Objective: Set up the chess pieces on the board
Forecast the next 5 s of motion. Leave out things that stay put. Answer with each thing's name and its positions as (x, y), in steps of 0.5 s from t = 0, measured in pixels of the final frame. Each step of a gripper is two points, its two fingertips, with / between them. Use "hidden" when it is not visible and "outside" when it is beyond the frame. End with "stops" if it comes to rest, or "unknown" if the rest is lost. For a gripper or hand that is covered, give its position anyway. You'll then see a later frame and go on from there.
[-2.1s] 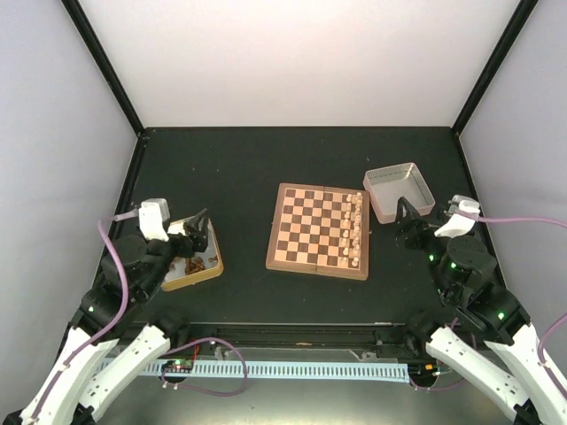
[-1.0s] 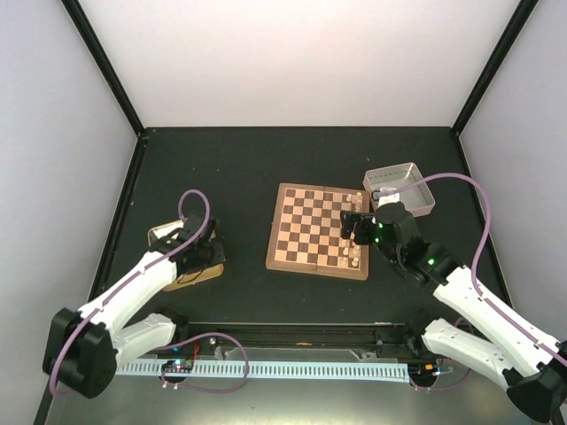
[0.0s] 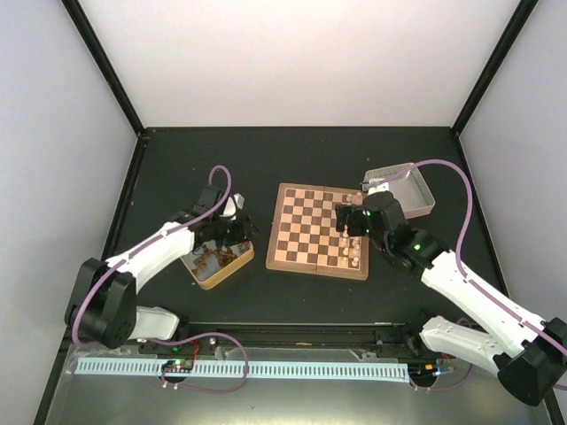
left gripper: (255, 226)/(252, 236) (228, 230)/(226, 240) (212, 235)/(209, 244) (215, 229)/(212, 237) (239, 216)/(237, 222) (279, 198)/(274, 203) (292, 192)/(287, 196) (290, 191)/(284, 194) (276, 188)/(272, 195) (244, 213)/(241, 222) (228, 234)/(224, 242)

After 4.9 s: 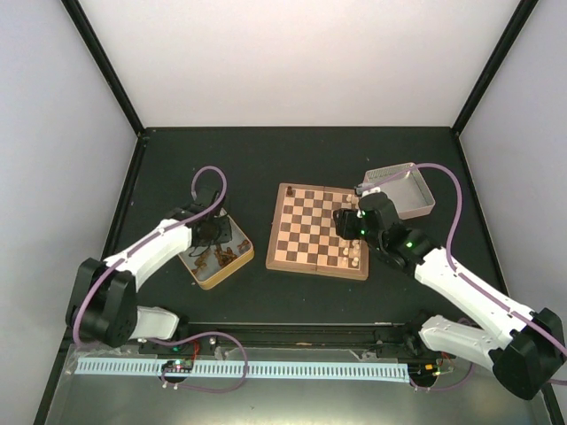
left gripper: (229, 232)/(225, 242) (224, 240)/(218, 245) (223, 237)/(218, 243) (238, 219)/(235, 225) (297, 195)/(293, 200) (306, 194)/(301, 198) (307, 195)/(300, 199) (305, 195)/(298, 198) (295, 194)/(289, 200) (280, 195)/(275, 203) (233, 227)/(227, 235)
right gripper: (338, 235)/(334, 211) (337, 233)/(334, 209) (337, 233)/(333, 209) (339, 231)/(337, 206) (345, 233)/(344, 207) (346, 233)/(345, 207) (346, 233)/(345, 207) (346, 234)/(344, 208) (345, 234)/(343, 208) (344, 234)/(343, 209) (342, 235)/(339, 211)

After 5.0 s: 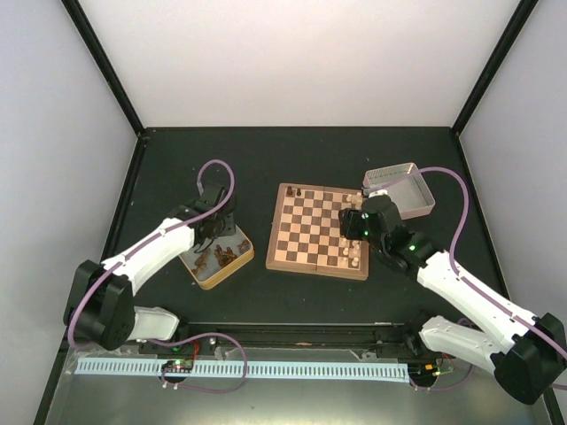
left gripper: (234, 226)/(228, 235) (226, 241)/(219, 247) (223, 242)/(218, 246) (228, 231)/(224, 237) (272, 213)/(269, 218) (289, 205)/(285, 210) (301, 201)/(295, 205) (302, 201)/(297, 205) (303, 201)/(296, 205) (296, 200)/(290, 207) (266, 214)/(262, 222)

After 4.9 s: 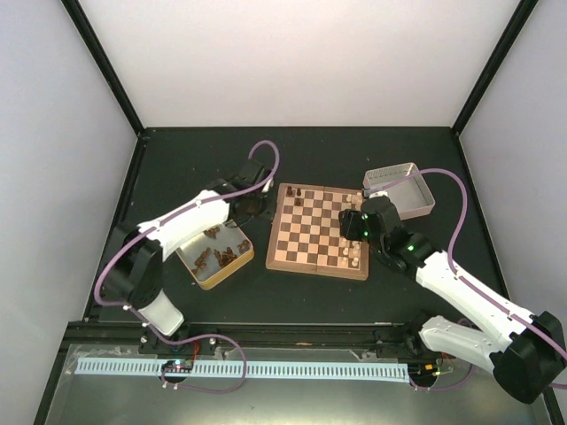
dark chess pawn: (229, 251) (229, 251) hidden hidden hidden hidden hidden hidden hidden hidden (299, 211)
left gripper: (272, 210)/(268, 218) (244, 232)/(238, 240) (236, 245)/(229, 251) (233, 245)/(228, 250) (241, 228)/(237, 233) (276, 215)/(273, 221) (298, 211)/(294, 217) (301, 210)/(296, 214) (302, 210)/(295, 214) (302, 210)/(295, 214) (295, 205)/(290, 213)

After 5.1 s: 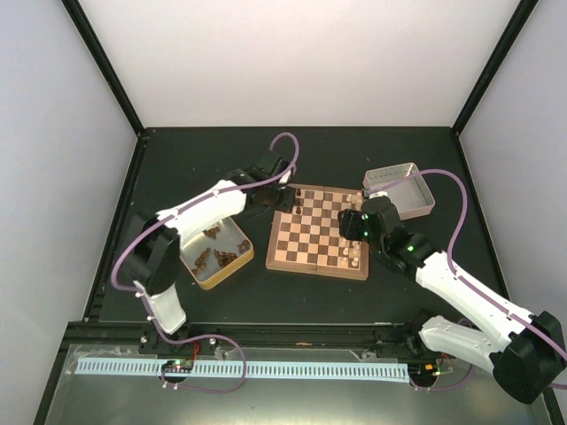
left gripper: (293, 204)/(289, 212) (243, 232)/(238, 241) (228, 240)/(222, 249) (228, 246)/(221, 254) (228, 252)/(220, 259) (223, 248)/(218, 256) (228, 247)/(223, 256) (234, 247)/(229, 255) (232, 249)/(227, 255) (228, 250)/(223, 256) (237, 236)/(233, 242)
right gripper: (341, 235)/(338, 212) (339, 235)/(337, 212) (336, 234)/(334, 212) (334, 233)/(333, 212) (333, 233)/(332, 212) (333, 233)/(332, 212) (332, 233)/(331, 212) (332, 233)/(331, 212) (332, 233)/(330, 212) (332, 233)/(330, 212) (308, 238)/(307, 219)

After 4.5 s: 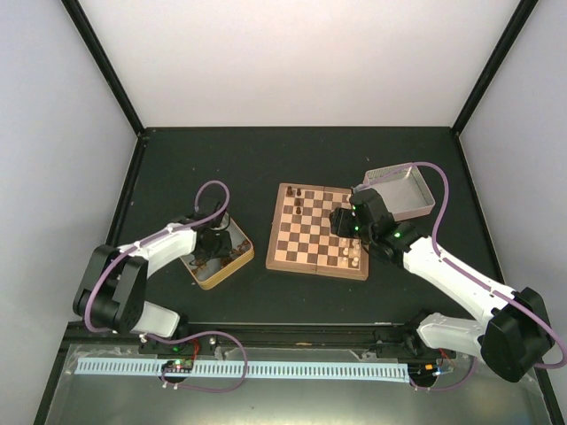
tall dark chess piece: hidden hidden (253, 221) (262, 221) (269, 223) (275, 224) (276, 227) (277, 231) (274, 228) (271, 222) hidden
left gripper: (228, 251)/(222, 256) (237, 235)/(233, 241) (247, 220)/(244, 226) (263, 212)/(261, 219) (269, 213)/(268, 218) (275, 214)/(274, 218) (275, 218)/(274, 221) (277, 226)/(276, 230) (274, 224)/(272, 228) (275, 222)/(273, 227) (286, 226)/(283, 232)
right gripper: (332, 233)/(330, 212) (307, 238)/(305, 219) (281, 244)/(280, 227) (267, 239)/(265, 224) (268, 236)/(271, 224) (269, 233)/(276, 223) (269, 236)/(276, 226) (271, 239)/(278, 229) (283, 238)/(290, 231) (319, 232)/(324, 219) (349, 228)/(352, 203)

